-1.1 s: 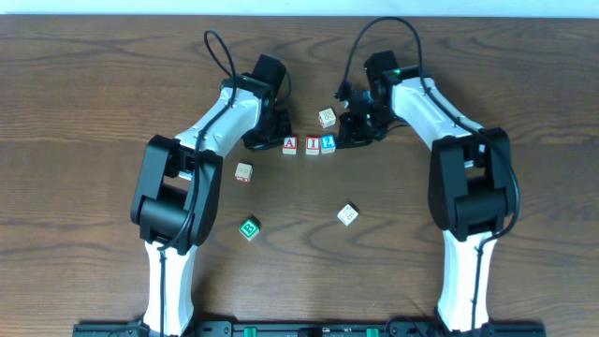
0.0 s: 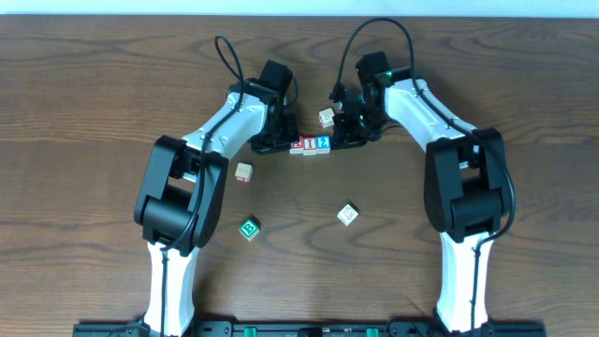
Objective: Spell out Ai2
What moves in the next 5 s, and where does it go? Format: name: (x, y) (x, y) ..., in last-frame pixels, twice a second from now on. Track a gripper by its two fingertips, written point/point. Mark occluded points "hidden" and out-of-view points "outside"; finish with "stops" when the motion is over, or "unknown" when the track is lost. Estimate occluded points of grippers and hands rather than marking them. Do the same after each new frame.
robot's left gripper: (287, 147)/(288, 147) (286, 147)/(287, 147) (282, 150)/(283, 150) (241, 71)/(242, 71) (114, 87)/(188, 88) (52, 290)/(128, 298) (104, 275)/(168, 287) (99, 262)/(164, 271) (115, 225)/(165, 212) (135, 230)/(181, 219) (142, 228)/(188, 220)
robot's right gripper: (332, 147)/(332, 147) (331, 149)/(331, 149) (333, 150)/(333, 150) (373, 86)/(373, 86) (407, 66)/(465, 51) (472, 332)/(544, 291) outside/(519, 305) outside/(514, 315) stops

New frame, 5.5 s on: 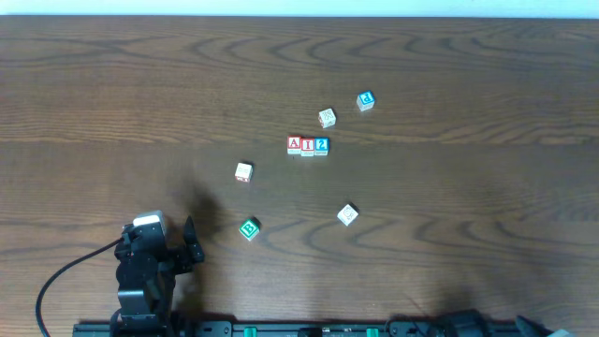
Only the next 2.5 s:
robot's right gripper: outside/(515, 315) (407, 223)/(461, 193) (391, 232)/(437, 206) (388, 236)/(431, 212) stops

